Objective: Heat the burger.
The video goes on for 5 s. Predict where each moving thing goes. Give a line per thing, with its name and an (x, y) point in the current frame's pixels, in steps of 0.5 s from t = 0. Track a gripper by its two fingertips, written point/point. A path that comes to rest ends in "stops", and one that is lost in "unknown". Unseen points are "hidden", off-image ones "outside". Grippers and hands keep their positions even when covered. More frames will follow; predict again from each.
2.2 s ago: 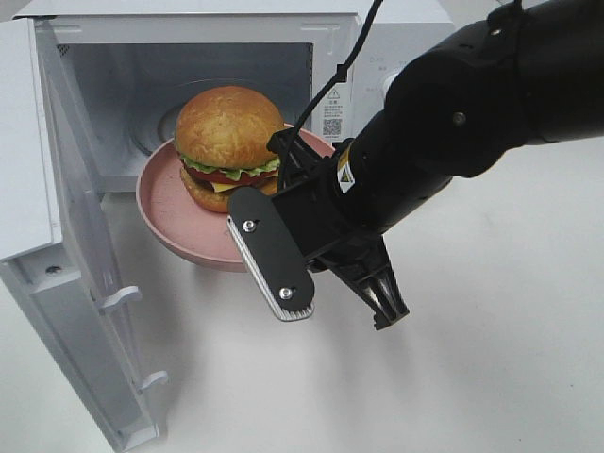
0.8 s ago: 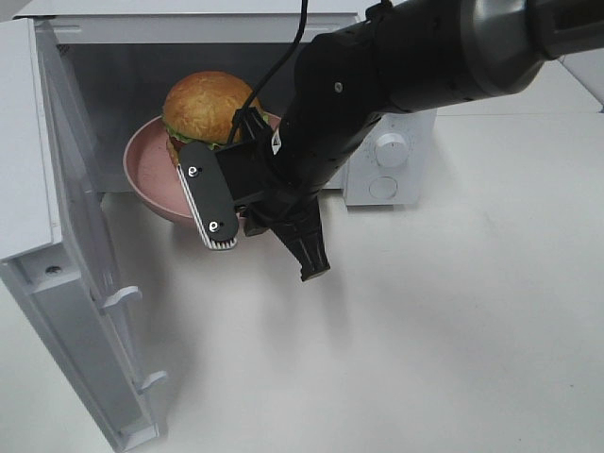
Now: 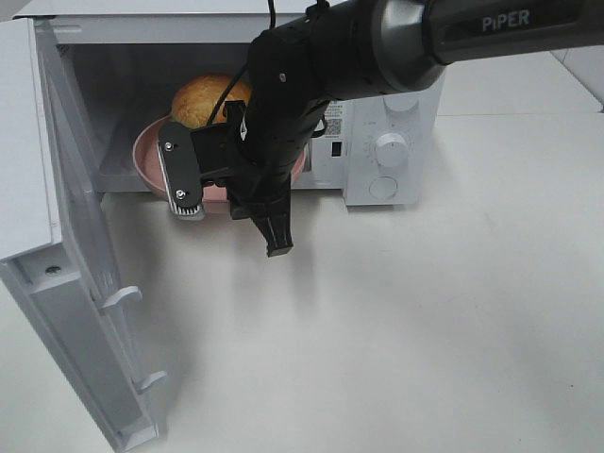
pink plate: (220, 158) (214, 139) (210, 126) (208, 114) (212, 113) (209, 118) stops
burger: (215, 122) (212, 101) (209, 87) (207, 78) (210, 79) (208, 86) stops
right gripper: (232, 186)/(235, 201) (223, 164)/(225, 179) (213, 148)/(215, 162) (210, 136)/(212, 150) (213, 133)/(215, 147) (210, 134)/(213, 150) (207, 128)/(210, 154) (210, 118)/(214, 168) (212, 107)/(215, 166) (223, 110)/(227, 173) (239, 117)/(245, 185)

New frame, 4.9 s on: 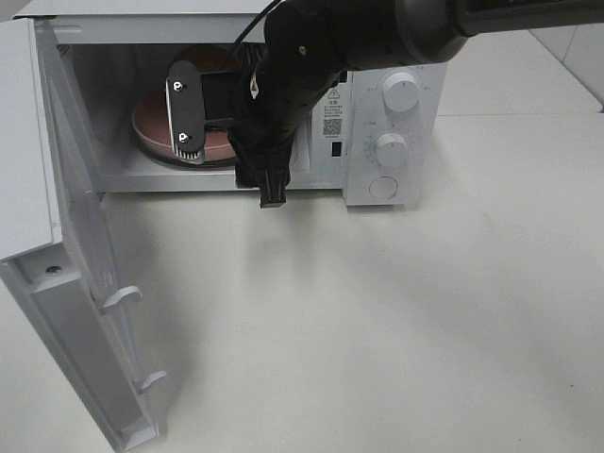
right gripper: (234, 114)/(240, 180) (261, 130)/(268, 203) (319, 142)/(320, 227) (414, 160)/(387, 251) (537, 165)/(491, 247) (602, 151)/(559, 224) outside outside outside outside outside

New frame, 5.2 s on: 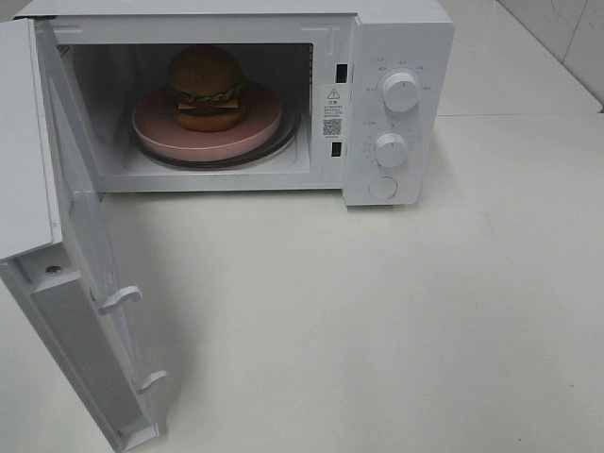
white microwave door: (64, 228) (64, 228) (64, 228) (64, 228) (64, 228) (64, 228) (64, 228) (78, 224) (155, 181) (190, 131) (194, 124)
left gripper: outside outside outside outside outside outside outside (28, 135)/(32, 143) (78, 123)/(82, 130) (146, 107)/(150, 114) (198, 95)/(202, 103)

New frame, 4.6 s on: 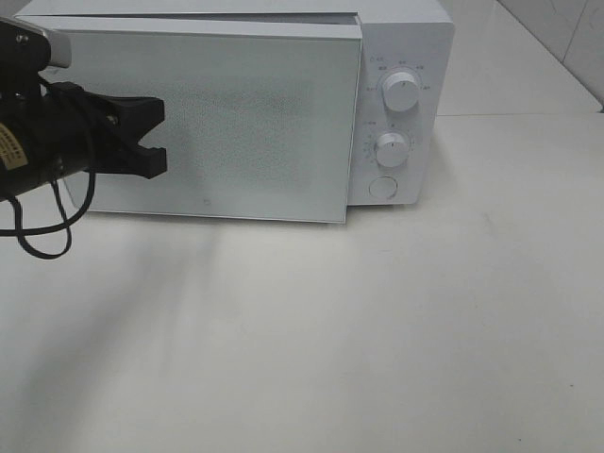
left gripper: (160, 104)/(163, 111) (208, 93)/(211, 101) (264, 79)/(268, 86) (310, 75)/(314, 81) (314, 108)/(319, 114) (293, 135)/(298, 141) (166, 142)/(171, 149) (39, 149)/(45, 156) outside outside outside

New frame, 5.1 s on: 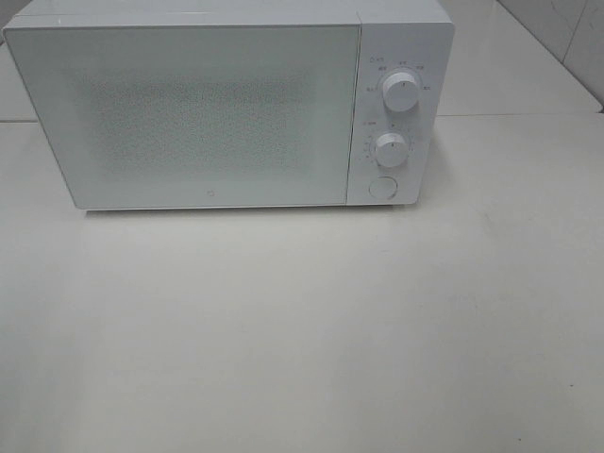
right gripper: outside outside outside outside outside outside (595, 72)/(602, 85) (545, 122)/(602, 128) (467, 165)/(552, 168) (415, 158)/(497, 160) (368, 152)/(448, 154)

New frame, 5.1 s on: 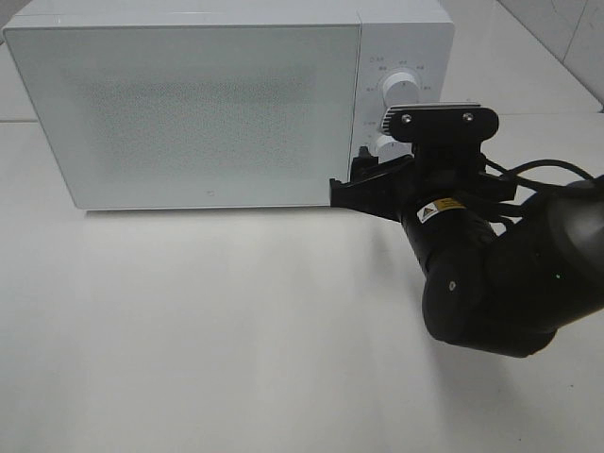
right gripper: (363, 152)/(443, 153) (357, 144)/(431, 145) (354, 141)/(426, 143) (357, 142)/(423, 143) (373, 146)/(409, 148) (374, 144)/(408, 151) (381, 136)/(402, 161) (392, 133)/(391, 165) stops

